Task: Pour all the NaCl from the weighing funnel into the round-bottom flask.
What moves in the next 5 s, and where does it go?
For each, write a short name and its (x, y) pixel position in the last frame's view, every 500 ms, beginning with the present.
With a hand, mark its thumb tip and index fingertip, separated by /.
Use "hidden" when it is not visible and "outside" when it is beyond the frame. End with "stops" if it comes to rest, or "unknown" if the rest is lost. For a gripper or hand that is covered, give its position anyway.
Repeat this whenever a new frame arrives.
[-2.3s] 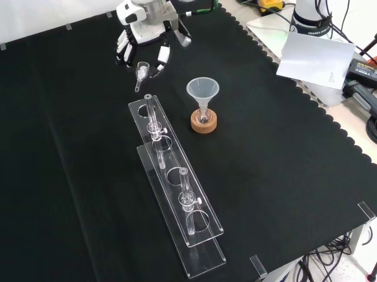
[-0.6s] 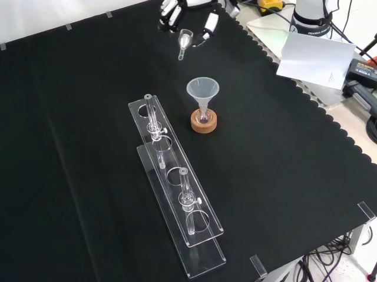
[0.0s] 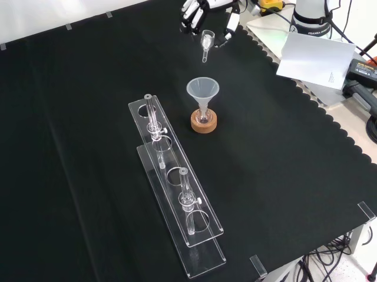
glass weighing funnel: (207, 43) (209, 46) (207, 52) (205, 55) (203, 58) stops
five-fingered robot hand: (216, 46)/(196, 38) (217, 49)/(197, 42) (216, 55)/(195, 48) (214, 57)/(193, 51) (211, 60)/(191, 55) stops

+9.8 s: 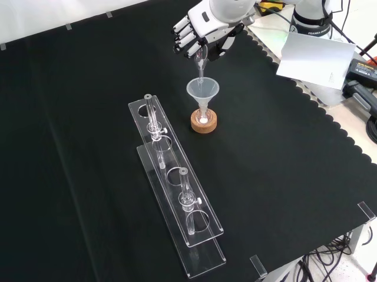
glass weighing funnel: (201, 61) (201, 60) (201, 60) (201, 61) (202, 61) (202, 61) (201, 60) (201, 58) (200, 55) (200, 52) (198, 52)
five-fingered robot hand: (209, 59)/(189, 59) (209, 59)/(189, 58) (209, 59)/(189, 58) (210, 59)/(190, 59) (210, 59)/(190, 59) (210, 59)/(190, 59) (210, 58)/(190, 58) (210, 57)/(189, 56) (209, 55)/(189, 51) (209, 53)/(188, 48) (207, 53)/(186, 48)

